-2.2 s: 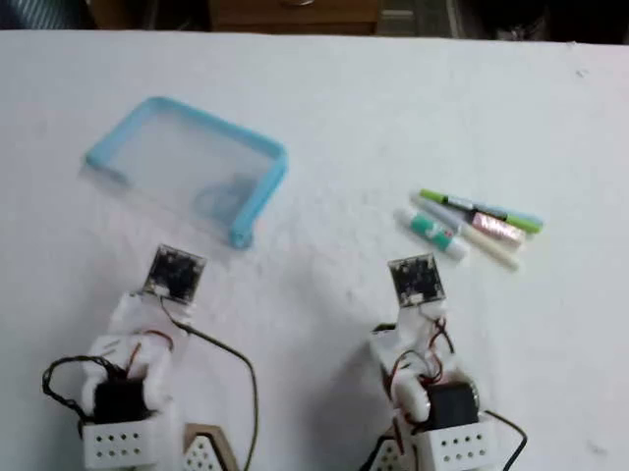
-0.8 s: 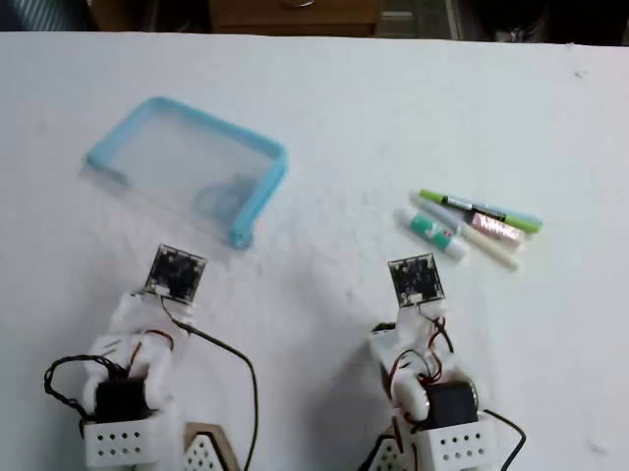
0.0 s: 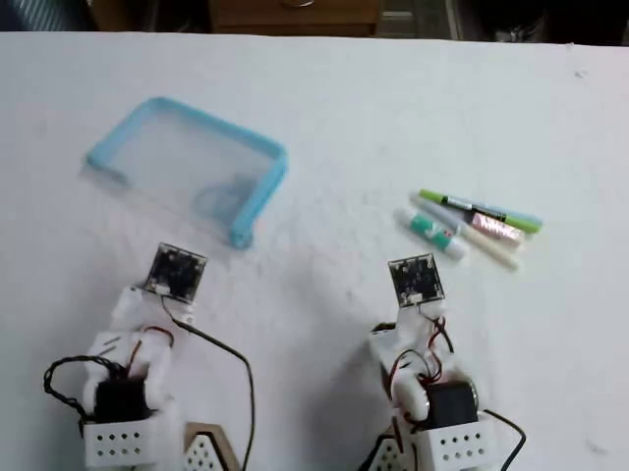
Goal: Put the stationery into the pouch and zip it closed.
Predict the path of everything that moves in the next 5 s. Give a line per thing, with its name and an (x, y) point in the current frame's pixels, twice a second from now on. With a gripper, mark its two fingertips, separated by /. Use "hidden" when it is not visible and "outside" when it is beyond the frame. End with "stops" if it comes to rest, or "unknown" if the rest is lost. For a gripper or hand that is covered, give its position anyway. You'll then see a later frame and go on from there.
translucent pouch with blue zipper: (185, 171) (185, 171) (185, 171) (185, 171) (185, 171) (185, 171) (183, 170) (167, 176) (123, 191) (127, 190) (144, 189)
left gripper: (159, 318)/(169, 321) (123, 249)/(141, 257) (118, 242)/(134, 248) (112, 235)/(128, 239) (113, 226)/(152, 225) (88, 214)/(130, 217) (90, 201)/(122, 212) (92, 198)/(122, 211) (63, 204)/(94, 221) outside outside
right gripper: (393, 332)/(405, 331) (401, 288)/(415, 289) (358, 271)/(371, 269) (315, 254)/(327, 249) (293, 224)/(308, 217) (274, 189)/(305, 186) (265, 181)/(294, 183) (254, 179)/(269, 178) (175, 199)/(186, 194) (133, 236)/(145, 228) (132, 249)/(148, 237)

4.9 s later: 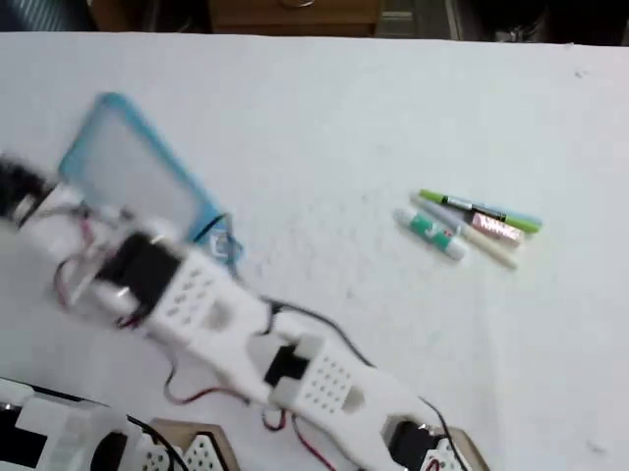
translucent pouch with blue zipper: (141, 186) (160, 201) (160, 201) (154, 196) (152, 189) (150, 180) (165, 184) (184, 190) (203, 196) stops
right gripper: (110, 269)/(123, 257) (220, 171)/(248, 157) (231, 275)/(263, 255) (205, 267)/(238, 253) (216, 249)/(240, 240) (236, 230)/(250, 224) (266, 244)/(286, 237) (299, 267)/(330, 258) (332, 289)/(374, 279) (340, 274)/(379, 262) (348, 259)/(384, 246)

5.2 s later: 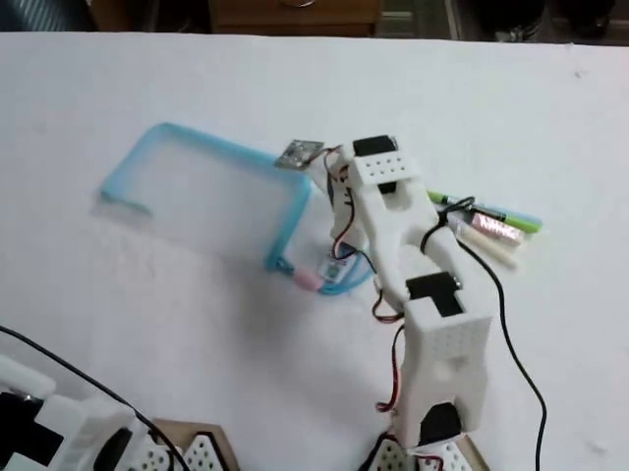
right gripper: (351, 253)/(386, 239) (353, 249)/(376, 238) (356, 246)/(373, 240) (356, 255)/(370, 248) (357, 248)/(369, 242) (351, 229)/(364, 224) (346, 225)/(360, 220) (363, 263)/(378, 256) (365, 266)/(380, 259) (363, 258)/(377, 251) (360, 249)/(374, 243)

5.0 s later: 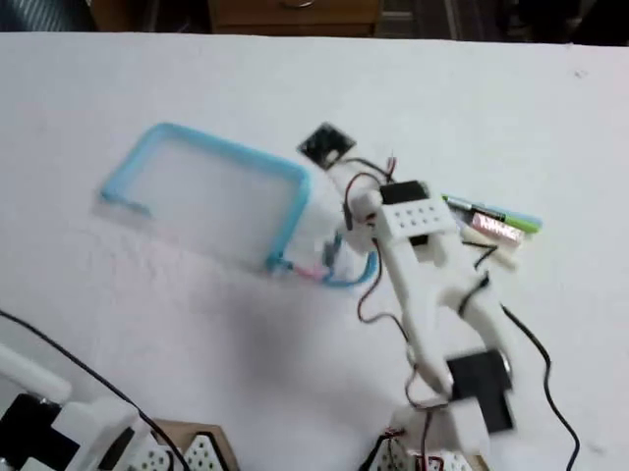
translucent pouch with blue zipper: (203, 196) (226, 150) (249, 152) (243, 175) (246, 171) (250, 168) (254, 165) (244, 171) (234, 177) (222, 182) (214, 187)
left gripper: outside (31, 179)/(79, 186) (51, 206)/(111, 201) (117, 253)/(188, 251) (152, 225)/(220, 228) (187, 197)/(253, 205) (222, 169)/(286, 183) (205, 177)/(241, 184) (183, 184)/(197, 185) (146, 186)/(159, 187) (124, 184)/(137, 187)
right gripper: (360, 249)/(374, 243) (340, 152)/(356, 144) (327, 47)/(342, 37) (271, 56)/(286, 46) (266, 50)/(281, 40) (260, 45)/(276, 34) (255, 39)/(270, 28) (272, 38)/(287, 28) (295, 35)/(310, 27) (343, 29)/(357, 23) (389, 38)/(403, 32)

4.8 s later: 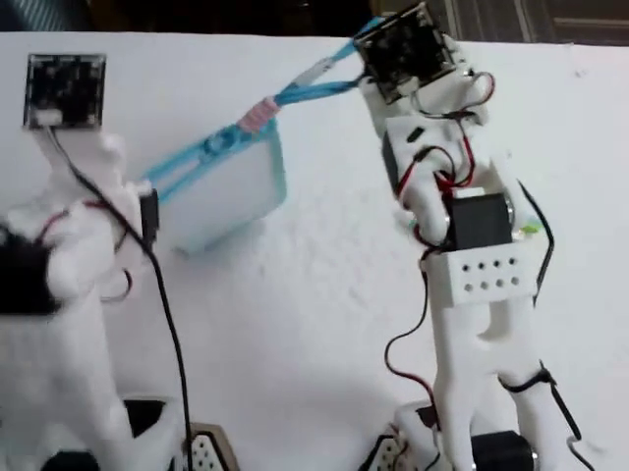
translucent pouch with blue zipper: (214, 185) (213, 188) (214, 186) (216, 181) (218, 176) stops
left gripper: (128, 186)/(141, 189) (118, 180)/(132, 183) (120, 176)/(134, 179) (125, 162)/(139, 165) (130, 149)/(144, 152) (134, 141)/(147, 144) stops
right gripper: (379, 31)/(393, 26) (404, 47)/(418, 42) (434, 56)/(448, 52) (434, 112)/(462, 100) (433, 168)/(476, 148) (427, 213)/(470, 188) (416, 230)/(444, 206) (412, 232)/(434, 211) (413, 231)/(429, 213) (417, 224)/(434, 208) (411, 209)/(430, 195)

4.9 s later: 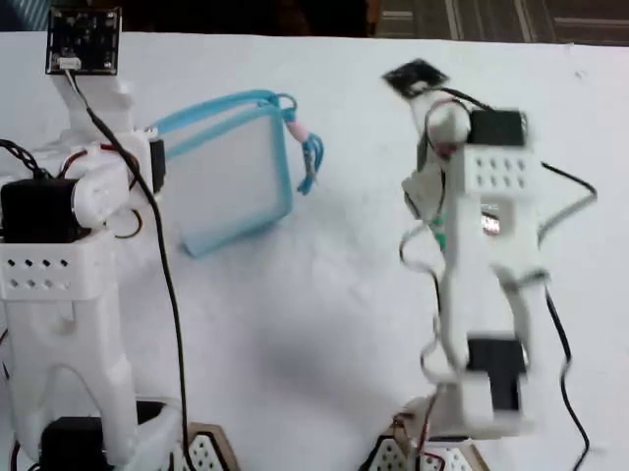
green and white glue stick: (436, 230) (385, 187) (334, 144) (224, 59) (202, 84) (220, 156) (236, 226) stops
right gripper: (421, 218)/(438, 204) (371, 174)/(398, 159) (322, 130)/(358, 115) (202, 46)/(246, 37) (180, 72)/(215, 60) (209, 86)/(255, 67) (276, 87)/(336, 63) (363, 155)/(406, 131) (432, 210)/(461, 185) (427, 212)/(456, 187) (422, 214)/(450, 189)

